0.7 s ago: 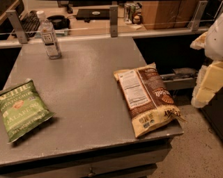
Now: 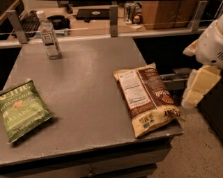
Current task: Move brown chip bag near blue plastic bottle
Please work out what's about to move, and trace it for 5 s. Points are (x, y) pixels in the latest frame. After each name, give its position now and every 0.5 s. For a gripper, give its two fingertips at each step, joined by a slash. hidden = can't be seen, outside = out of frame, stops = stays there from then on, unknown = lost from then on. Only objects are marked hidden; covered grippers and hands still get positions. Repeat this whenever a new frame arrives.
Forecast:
brown chip bag: (147, 98) (147, 98) (146, 98) (146, 96) (149, 87) (156, 70) (158, 61) (152, 58) (137, 50) (121, 44) (109, 44)
robot gripper: (186, 106)/(184, 52) (166, 110)/(170, 64) (155, 109)/(162, 75) (149, 105)/(156, 84) (154, 88)/(157, 79) (162, 65)/(163, 61) (164, 55)/(165, 51) (158, 52)/(160, 48) (140, 43)/(141, 40) (121, 37)/(123, 34) (109, 37)/(110, 34)

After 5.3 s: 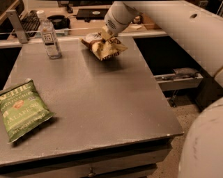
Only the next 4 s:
brown chip bag: (103, 45) (97, 46) (91, 47) (88, 48) (85, 49) (82, 51) (83, 53) stops
robot gripper: (102, 38)/(103, 35) (96, 39)/(97, 36) (90, 40)/(90, 37) (86, 41)/(86, 37) (82, 42)/(82, 38) (79, 44)/(81, 37) (77, 48)/(86, 32) (91, 50)/(104, 30) (114, 50)/(131, 27)

